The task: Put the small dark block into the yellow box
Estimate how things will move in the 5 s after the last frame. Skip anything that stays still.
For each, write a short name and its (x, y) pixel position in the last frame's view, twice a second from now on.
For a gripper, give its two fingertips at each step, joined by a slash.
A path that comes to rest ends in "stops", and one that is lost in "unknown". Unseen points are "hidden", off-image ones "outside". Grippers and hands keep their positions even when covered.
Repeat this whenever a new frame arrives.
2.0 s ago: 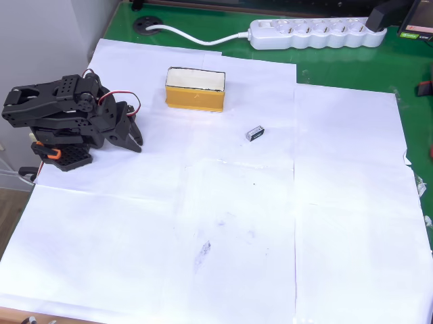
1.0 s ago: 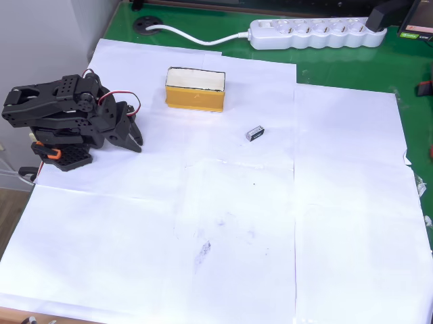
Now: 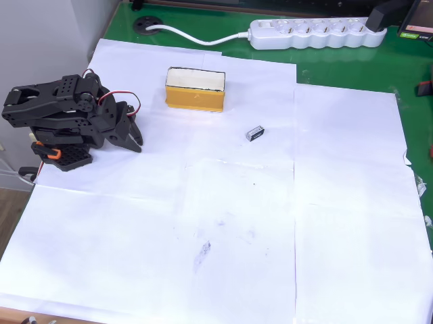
black robot gripper: (141, 152)/(142, 144) (141, 152)/(142, 144) (141, 152)/(142, 144) (141, 151)/(142, 143) (149, 143)/(149, 132) (187, 126)/(183, 103) (214, 128)/(211, 106) (240, 131)/(239, 110) (257, 134)/(257, 115) (259, 138)/(260, 122) (259, 140)/(261, 126)

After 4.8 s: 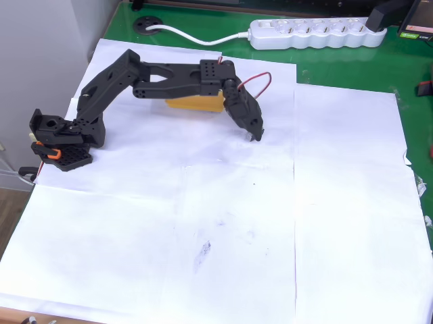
small dark block: (255, 133) (256, 134) (256, 135) (256, 129) (258, 109) (243, 61) (213, 53) (196, 61) hidden hidden hidden
black robot gripper: (259, 140)/(261, 125) (259, 140)/(261, 127) (260, 140)/(261, 130) (259, 134)/(260, 125) (260, 114)/(259, 105) (244, 66)/(242, 58) (214, 58)/(212, 50) (198, 66)/(198, 58) (198, 65)/(195, 51) (201, 60)/(194, 40) (184, 94)/(181, 79)

